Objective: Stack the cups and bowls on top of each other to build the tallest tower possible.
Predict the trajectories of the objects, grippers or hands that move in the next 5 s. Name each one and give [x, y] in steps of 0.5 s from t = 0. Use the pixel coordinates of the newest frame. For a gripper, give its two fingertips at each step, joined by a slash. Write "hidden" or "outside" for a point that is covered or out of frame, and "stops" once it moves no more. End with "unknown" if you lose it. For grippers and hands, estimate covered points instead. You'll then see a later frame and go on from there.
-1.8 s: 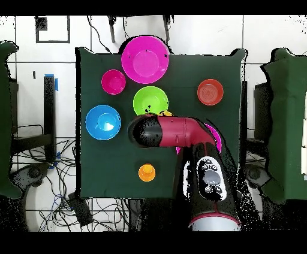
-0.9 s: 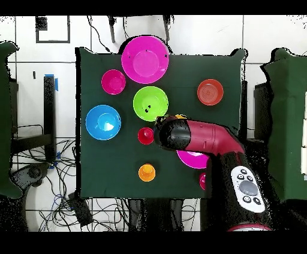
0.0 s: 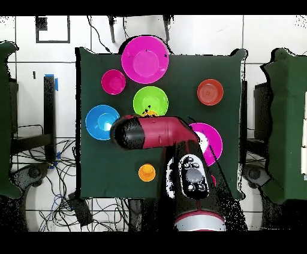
yellow cup: [151, 119] [144, 116] [146, 111] [151, 109] [154, 111] [154, 112] [154, 110] [152, 109] [152, 109] [152, 109] hidden
gripper: [136, 118]/[136, 118] [134, 114]/[134, 114] [140, 109]/[140, 109] [143, 110]/[143, 110] [147, 114]/[147, 114] [146, 116]/[146, 116] [144, 109]/[144, 109] [144, 111]/[146, 111] [141, 111]/[150, 109] [140, 110]/[149, 109] [138, 106]/[148, 105]

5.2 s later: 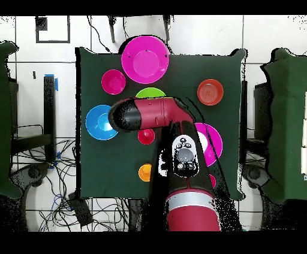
gripper: [138, 101]/[148, 100] [135, 80]/[145, 79] [135, 69]/[145, 68] [129, 71]/[138, 69] [115, 75]/[125, 73] [112, 78]/[121, 76] [118, 91]/[127, 90] [120, 97]/[129, 96] [123, 102]/[132, 101] [123, 104]/[132, 103] [119, 97]/[128, 96]

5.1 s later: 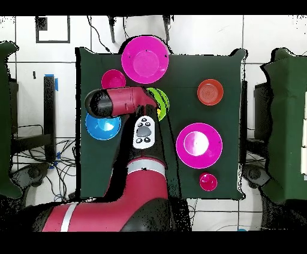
small dark pink bowl: [114, 82] [114, 82] [114, 82] [114, 82] [114, 82] [115, 86] [117, 94] [115, 96] [107, 94] [106, 93] [123, 87]
gripper: [117, 95]/[126, 94] [116, 88]/[125, 87] [119, 87]/[128, 86] [119, 86]/[128, 85] [116, 88]/[125, 87] [122, 93]/[130, 92] [123, 98]/[132, 97] [124, 96]/[125, 96] [119, 94]/[119, 94] [119, 93]/[119, 93] [134, 91]/[134, 91]

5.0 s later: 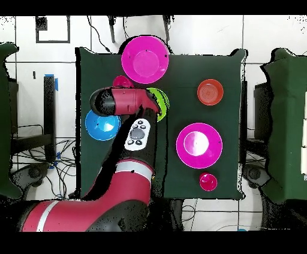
small dark pink bowl: [123, 87] hidden hidden hidden hidden hidden [117, 86] [127, 88] [126, 92] [123, 96] [123, 96]
gripper: [132, 91]/[132, 91] [139, 91]/[139, 91] [139, 86]/[139, 86] [134, 84]/[134, 84] [127, 82]/[127, 82] [122, 79]/[122, 79] [112, 78]/[112, 78] [101, 79]/[101, 79] [100, 80]/[100, 80] [94, 81]/[94, 81] [97, 80]/[102, 80]

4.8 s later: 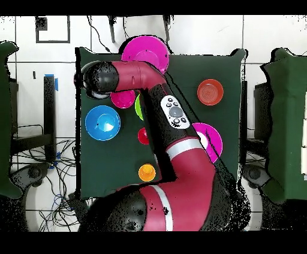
gripper: [95, 80]/[96, 80] [99, 80]/[109, 79] [112, 82]/[122, 81] [119, 82]/[129, 81] [120, 83]/[129, 82] [119, 85]/[128, 84] [120, 86]/[129, 85] [120, 89]/[129, 88] [111, 85]/[121, 85] [101, 80]/[110, 80] [109, 83]/[118, 82]

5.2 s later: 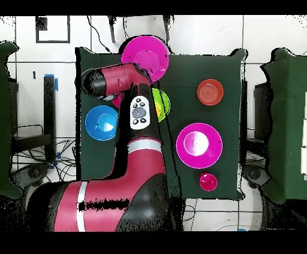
small dark pink bowl: [123, 96] hidden hidden hidden hidden [124, 96] [124, 95] hidden [122, 89] stops
gripper: [114, 84]/[123, 84] [115, 85]/[124, 84] [114, 87]/[123, 86] [115, 86]/[124, 85] [116, 86]/[125, 85] [117, 87]/[126, 86] [114, 88]/[123, 88] [107, 92]/[116, 91] [103, 94]/[112, 93] [104, 94]/[113, 93] [110, 93]/[119, 92]

